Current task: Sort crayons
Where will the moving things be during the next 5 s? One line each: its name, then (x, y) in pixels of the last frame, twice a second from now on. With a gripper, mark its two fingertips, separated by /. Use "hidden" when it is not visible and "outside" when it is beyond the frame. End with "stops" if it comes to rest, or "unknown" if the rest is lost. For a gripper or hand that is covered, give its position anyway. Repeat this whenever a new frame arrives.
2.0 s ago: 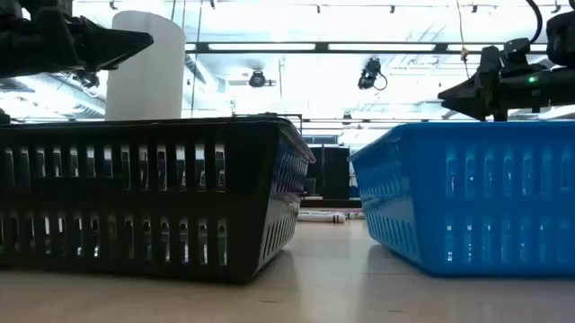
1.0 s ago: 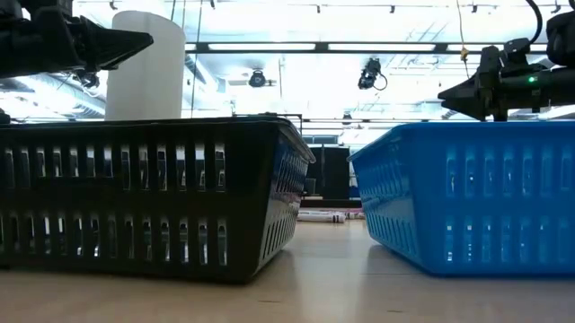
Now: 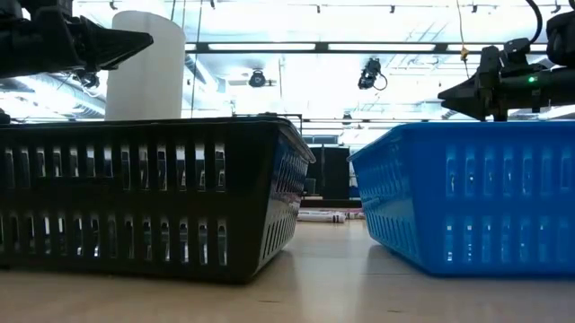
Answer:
robot's left gripper: (152, 39)/(149, 37) (152, 38)/(148, 33) (152, 41)/(148, 31) (167, 76)/(167, 70) (182, 96)/(183, 90) (206, 106)/(208, 102) (215, 116)/(218, 114) stops
robot's right gripper: (438, 96)/(442, 104) (438, 96)/(442, 104) (438, 95)/(442, 103) (443, 71)/(444, 81) (430, 86)/(432, 96) (416, 103)/(418, 112) (393, 119)/(396, 125) (362, 143)/(365, 145) (351, 184)/(351, 182) (352, 202)/(350, 200) (365, 213)/(363, 212)

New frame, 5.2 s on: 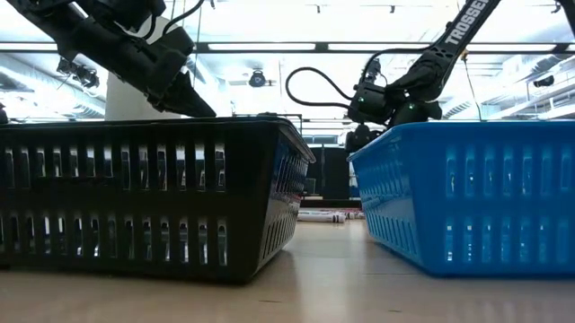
magenta crayon: (352, 211) (354, 198) (353, 162) (351, 121) (413, 116) (467, 133) (504, 203) (503, 250) stops
robot's right gripper: (366, 213)/(365, 213) (360, 198)/(360, 197) (345, 153)/(345, 154) (361, 118)/(359, 122) (424, 115)/(421, 121) (476, 137)/(471, 145) (507, 159)/(491, 179) (428, 129)/(420, 142) (427, 181)/(425, 183) (434, 194)/(437, 193) (400, 189)/(400, 188)

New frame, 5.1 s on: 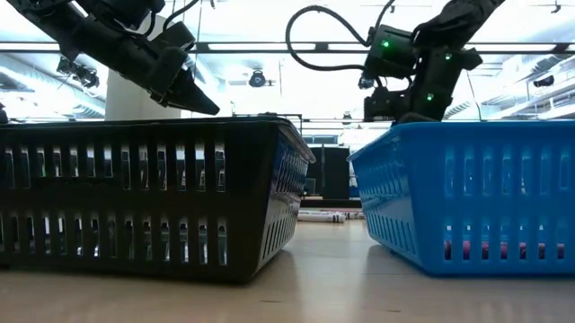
magenta crayon: hidden hidden hidden hidden hidden hidden hidden hidden (461, 154) (501, 235) (489, 233)
robot's left gripper: (217, 112)/(219, 111) (214, 117)/(215, 118) (216, 115)/(216, 116) (218, 111)/(219, 111) (218, 111)/(219, 111) (218, 111)/(219, 111) (217, 112)/(219, 112) (217, 113)/(220, 110) (219, 121)/(222, 117) (214, 168)/(214, 165) (190, 183)/(193, 182)
robot's right gripper: (391, 187)/(391, 186) (392, 191)/(390, 189) (388, 180)/(383, 180) (409, 203)/(406, 201) (421, 215)/(419, 214) (424, 213)/(423, 213) (412, 181)/(410, 182) (450, 109)/(445, 117) (491, 128)/(484, 137) (508, 144)/(492, 166) (426, 120)/(420, 132)

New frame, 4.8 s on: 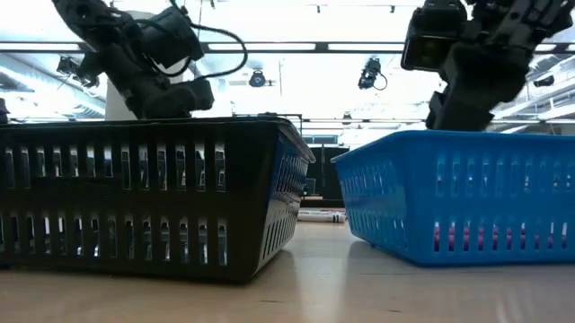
robot's left gripper: (202, 178)/(204, 176) (191, 189)/(195, 189) (190, 198)/(197, 200) (189, 194)/(199, 196) (182, 199)/(202, 201) (189, 196)/(204, 197) (187, 210)/(202, 212) (181, 221)/(190, 224) (173, 203)/(174, 203) (204, 149)/(205, 148) (184, 88)/(182, 85)
robot's right gripper: (436, 138)/(430, 151) (383, 130)/(384, 135) (372, 132)/(373, 132) (358, 125)/(358, 124) (363, 134)/(361, 134) (365, 136)/(363, 136) (366, 136)/(363, 136) (366, 136)/(363, 136) (366, 136)/(363, 137) (381, 156)/(377, 155) (387, 160)/(383, 159)

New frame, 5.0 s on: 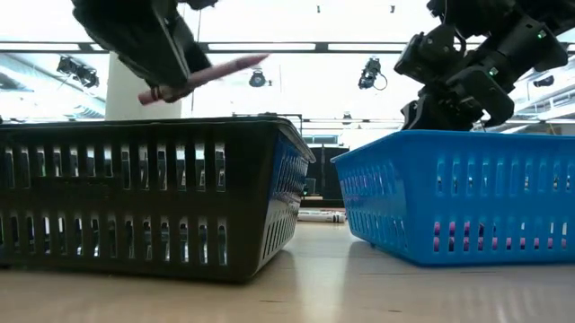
light pink crayon: (203, 77) hidden (162, 237) stops
robot's left gripper: (184, 88)/(182, 85) (162, 152)/(146, 143) (248, 137)/(250, 133) (255, 174)/(266, 172) (271, 195)/(283, 197) (263, 204)/(276, 205) (261, 215)/(273, 217) (263, 220)/(268, 221) (272, 212)/(272, 212) (238, 183)/(241, 183) (230, 200)/(241, 203)
robot's right gripper: (387, 160)/(383, 159) (387, 154)/(384, 155) (379, 146)/(376, 147) (376, 142)/(373, 143) (372, 136)/(370, 138) (372, 136)/(370, 138) (371, 132)/(368, 135) (371, 132)/(368, 135) (371, 132)/(368, 134) (372, 132)/(369, 135) (371, 126)/(367, 130)

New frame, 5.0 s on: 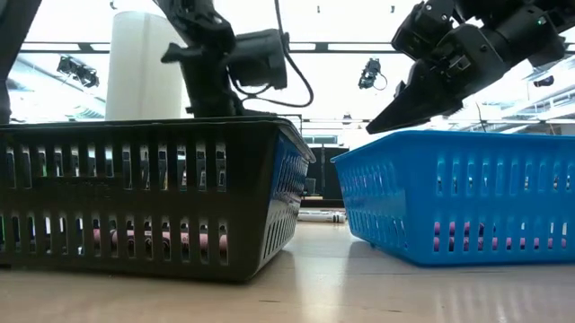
light pink crayon: hidden hidden hidden hidden hidden (193, 130) (171, 233) stops
robot's left gripper: (231, 198)/(242, 201) (231, 216)/(238, 218) (242, 212)/(244, 213) (250, 179)/(252, 178) (226, 141)/(225, 139) (205, 118)/(200, 113) (242, 141)/(240, 133) (264, 190)/(273, 191) (266, 198)/(283, 199) (248, 216)/(261, 221) (232, 221)/(236, 224)

